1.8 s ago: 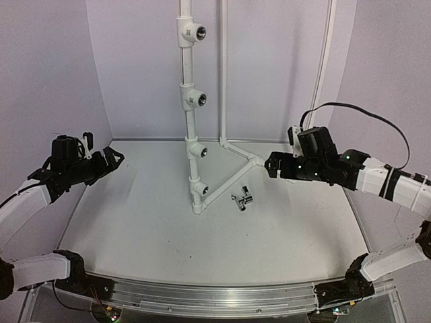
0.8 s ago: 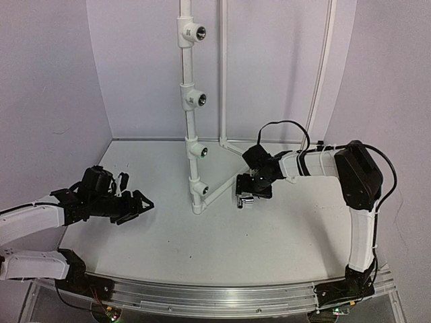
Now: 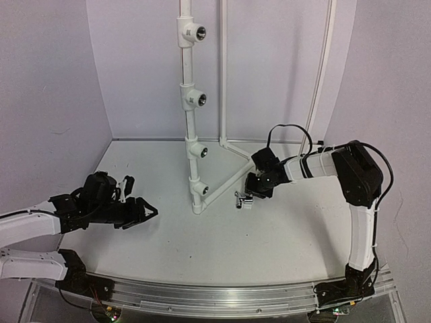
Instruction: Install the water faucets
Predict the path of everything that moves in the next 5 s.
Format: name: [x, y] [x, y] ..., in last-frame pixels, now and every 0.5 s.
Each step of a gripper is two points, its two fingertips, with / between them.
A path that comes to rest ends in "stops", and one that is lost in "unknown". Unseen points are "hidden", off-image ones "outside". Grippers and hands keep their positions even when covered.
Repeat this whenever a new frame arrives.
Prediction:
chrome faucet: [244, 199] [253, 182] [255, 170] [248, 170] [241, 173] [235, 169] [226, 173] [218, 183] [218, 190] [222, 193] [221, 194]
left gripper: [158, 213]/[156, 210] [203, 217]/[202, 213] [242, 210]/[242, 206] [245, 180]/[243, 176] [239, 167]/[236, 164] [238, 173]/[234, 170] [225, 185]/[223, 181] [211, 195]/[211, 193] [208, 201]/[207, 197] stops
right gripper: [246, 192]/[249, 190] [255, 175]/[258, 173] [258, 161]/[260, 159] [250, 159]/[253, 157] [243, 162]/[246, 160] [238, 158]/[241, 157] [228, 164]/[231, 162] [218, 178]/[220, 175] [214, 191]/[216, 187] [212, 192]/[214, 187] [210, 192]/[212, 187]

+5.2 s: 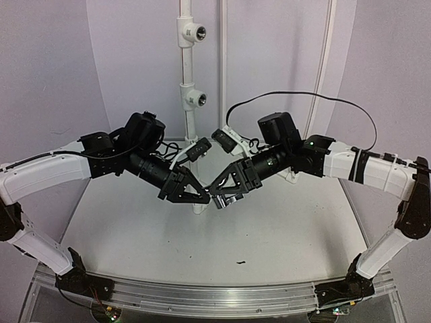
chrome faucet: [221, 194] [225, 188] [248, 149] [231, 95] [229, 61] [226, 50] [221, 47] [217, 44] [211, 40] [215, 43] [245, 57]
left gripper: [209, 202]/[209, 198] [203, 193]/[204, 190] [184, 148]/[184, 145] [183, 105]/[182, 102] [194, 87]/[189, 86] [200, 84]/[194, 84] stops
right gripper: [209, 192]/[211, 188] [213, 185]/[215, 181] [237, 145]/[240, 141] [220, 91]/[225, 86] [220, 54]/[224, 50] [216, 39]/[221, 37] [213, 37]/[217, 35] [210, 34]/[214, 34] [207, 31]/[210, 36] [213, 33]/[216, 40] [238, 42]/[242, 44]

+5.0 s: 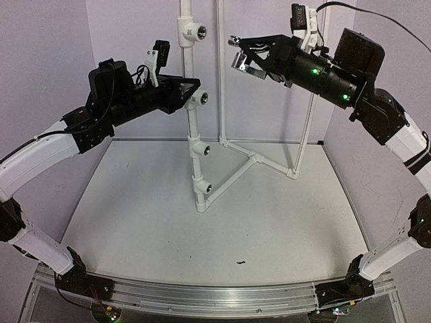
chrome faucet: [245, 57] [236, 127] [231, 148] [229, 145] [227, 143] [221, 141] [219, 141] [219, 141] [228, 139] [255, 118] [251, 118]
left gripper: [200, 83]/[195, 83] [191, 100]/[189, 97] [211, 139]/[213, 131] [220, 143]/[221, 136] [220, 140]/[220, 134] [216, 139]/[216, 134] [214, 138]/[214, 133] [214, 138]/[214, 133] [207, 118]/[205, 114] [194, 73]/[189, 70] [214, 71]/[197, 69]
right gripper: [238, 42]/[242, 44] [226, 122]/[230, 115] [221, 148]/[223, 138] [220, 146]/[221, 134] [217, 147]/[219, 129] [215, 148]/[217, 123] [213, 143]/[214, 124] [212, 143]/[213, 127] [219, 138]/[222, 127] [246, 114]/[252, 105] [242, 114]/[247, 106]

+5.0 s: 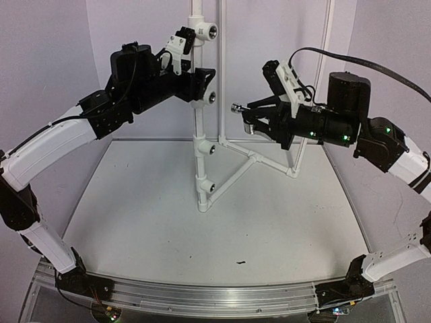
chrome faucet: [251, 118] [251, 106] [237, 88] [227, 76] [225, 60] [222, 55] [220, 54] [220, 55] [222, 55] [222, 57] [223, 61]
right gripper: [242, 114]/[247, 106] [240, 102]/[247, 94] [228, 87]/[232, 77] [221, 78]/[222, 66] [219, 63]/[221, 52] [216, 58]/[218, 46] [214, 57]/[216, 45] [213, 57]/[216, 46] [212, 56]/[217, 47] [210, 56]/[218, 48] [213, 54]/[219, 49]

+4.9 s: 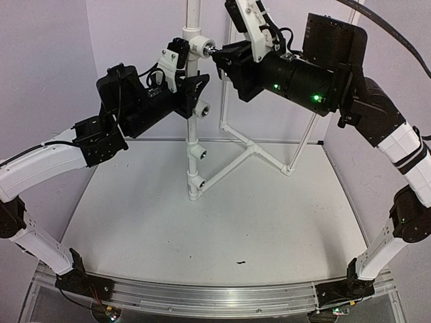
chrome faucet: [223, 61] [223, 63] [220, 61] [217, 54] [231, 59] [259, 74] [246, 105] [243, 94] [237, 74] [231, 57] [227, 62]
white pipe frame with threaded sockets: [232, 104] [233, 104] [230, 103] [223, 101] [224, 101] [232, 103] [232, 103] [233, 103] [235, 105] stops
left gripper: [209, 77]/[199, 73] [210, 76]/[199, 72] [208, 74]/[198, 71] [204, 70]/[193, 68] [205, 70]/[194, 69] [210, 75]/[200, 73] [211, 73]/[201, 71] [212, 75]/[201, 72] [212, 78]/[201, 75] stops
right gripper: [212, 55]/[219, 49] [216, 51]/[221, 51] [219, 47]/[221, 54] [219, 43]/[218, 54] [229, 48]/[230, 56] [251, 62]/[256, 60] [238, 104]/[242, 95] [236, 95]/[240, 83] [229, 75]/[233, 63] [223, 58]/[226, 46] [218, 63]/[221, 51]

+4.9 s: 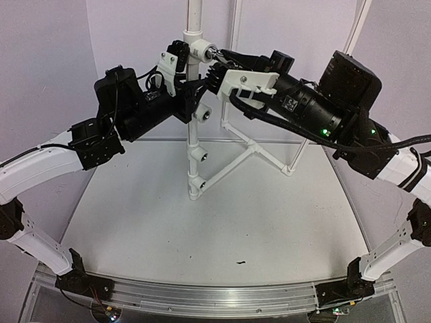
right gripper: [218, 62]/[221, 50] [213, 67]/[218, 53] [209, 64]/[212, 51] [209, 63]/[213, 50] [208, 61]/[214, 50] [207, 59]/[215, 50] [207, 57]/[216, 50] [211, 54]/[220, 51] [217, 49]/[222, 51] [224, 49]/[225, 55] [230, 50]/[229, 60]

